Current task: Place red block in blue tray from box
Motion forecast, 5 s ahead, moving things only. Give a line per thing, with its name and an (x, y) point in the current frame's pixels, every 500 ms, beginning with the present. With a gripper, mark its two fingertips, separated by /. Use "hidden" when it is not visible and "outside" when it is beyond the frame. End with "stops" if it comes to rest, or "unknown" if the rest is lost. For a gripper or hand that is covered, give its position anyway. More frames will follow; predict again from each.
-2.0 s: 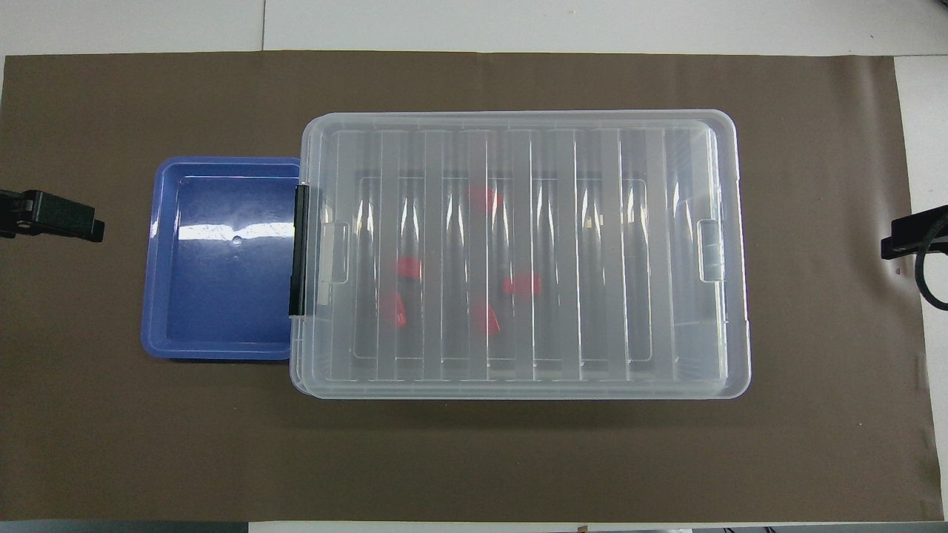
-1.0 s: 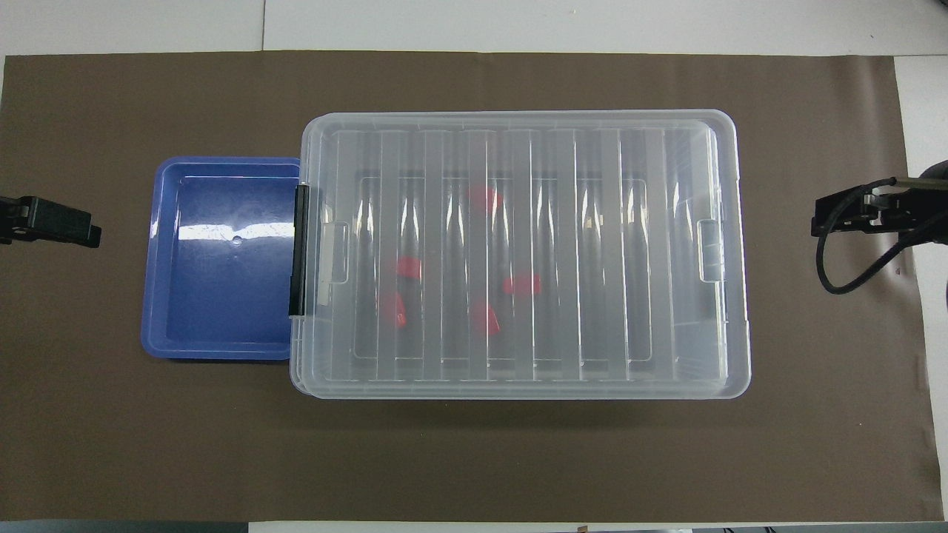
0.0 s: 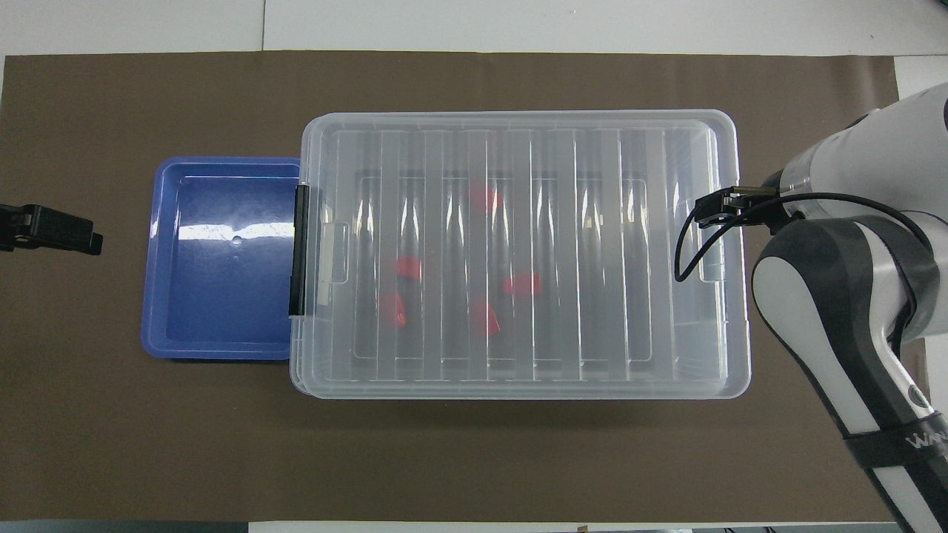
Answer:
clear plastic box lid: (521, 255) (521, 255) (525, 255) (545, 255) (571, 255) (605, 257) (643, 259) (666, 262) stops
robot's left gripper: (88, 242)/(6, 240) (88, 242)/(7, 240) (91, 243)/(10, 240) (93, 243)/(12, 240) (95, 247)/(14, 244) (96, 249)/(15, 246) (96, 249)/(15, 246) (98, 249)/(18, 246) (148, 247)/(70, 237) (264, 262)/(186, 249) (361, 278)/(293, 259)
robot's right gripper: (771, 225)/(706, 218) (770, 230)/(708, 226) (787, 232)/(726, 230) (804, 232)/(743, 230) (826, 235)/(765, 230) (868, 238)/(806, 235) (903, 244)/(842, 243) (926, 249)/(865, 250) (930, 240)/(867, 242) (945, 230)/(875, 232) outside/(883, 274)

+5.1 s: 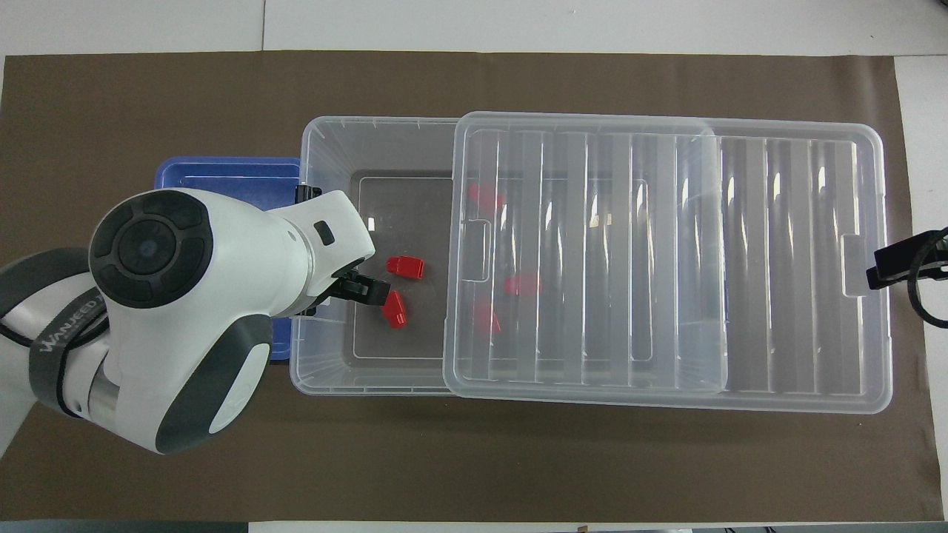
red block: (393, 309) (393, 309) (393, 309) (393, 309) (393, 309) hidden hidden (374, 306) (308, 297) (226, 281) (200, 269)
robot's left gripper: (367, 283)/(301, 264) (404, 284)/(343, 281) (411, 283)/(353, 293) (411, 288)/(357, 304) (425, 297)/(375, 311) (410, 301)/(391, 306) (405, 297)/(387, 302) (392, 298)/(371, 304) (315, 300)/(291, 302) (213, 275)/(189, 276) (211, 265)/(190, 266)
robot's right gripper: outside/(875, 278) outside/(868, 247) (944, 240)/(858, 242) (937, 239)/(852, 243) (936, 239)/(851, 243) (937, 239)/(852, 243) (937, 239)/(852, 243) (937, 239)/(852, 243) (933, 240)/(857, 243) (939, 230)/(930, 231) (922, 239)/(922, 239)

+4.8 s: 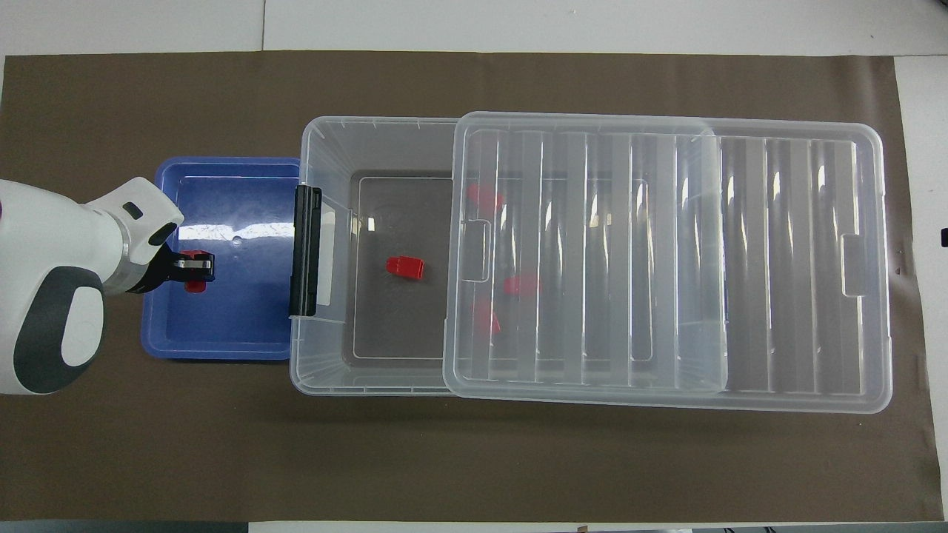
clear plastic box lid: (667, 262) (667, 262) (667, 262) (667, 262) (667, 262) (665, 262) (660, 261) (649, 259) (637, 258) (634, 257) (625, 256)
red block: (194, 271) (213, 264) (228, 259) stops
robot's left gripper: (203, 270)/(181, 270) (226, 259)/(207, 260) (234, 257)/(214, 258) (244, 245)/(191, 247) (203, 225)/(139, 228) (125, 212)/(45, 218) (48, 215)/outside (88, 216)/(9, 218) (92, 226)/(13, 227) (93, 245)/(15, 243) (88, 247)/(9, 243)
robot's right gripper: (947, 237)/(947, 237) (901, 252)/(900, 251) (919, 260)/(918, 260) (907, 267)/(906, 266) (901, 266)/(901, 266) (891, 263)/(890, 263) (885, 261)/(884, 261) (872, 258)/(871, 258) (860, 256)/(859, 256) (859, 257)/(858, 257) (847, 252)/(846, 252)

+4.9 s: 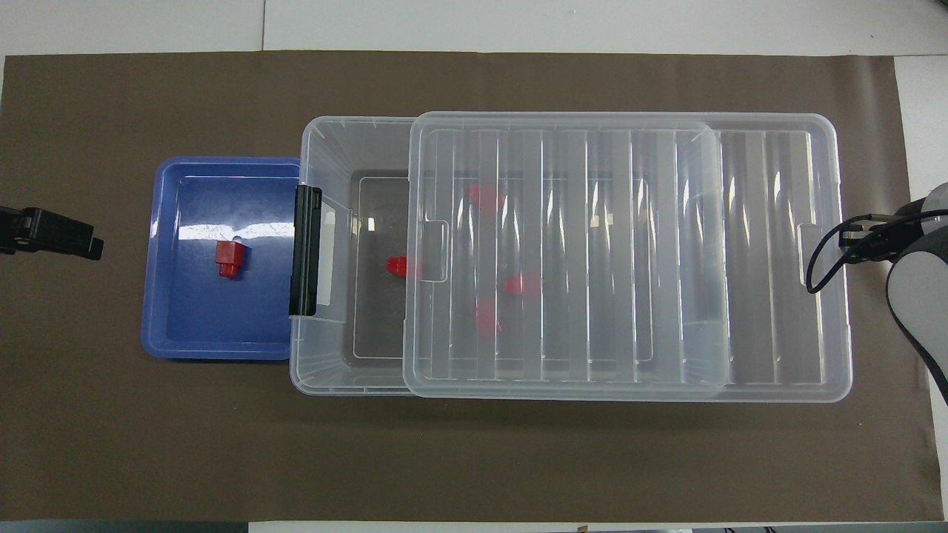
clear plastic box lid: (625, 256) (622, 256) (615, 255) (588, 255) (563, 255) (541, 255) (524, 255) stops
robot's right gripper: (849, 253)/(848, 253) (843, 252)/(842, 252) (836, 249)/(836, 249) (807, 244)/(807, 244) (783, 242)/(782, 242) (766, 242)/(765, 242) (744, 240)/(743, 240) (743, 242)/(742, 242) (780, 247)/(780, 247) (860, 250)/(833, 246) outside/(875, 236)

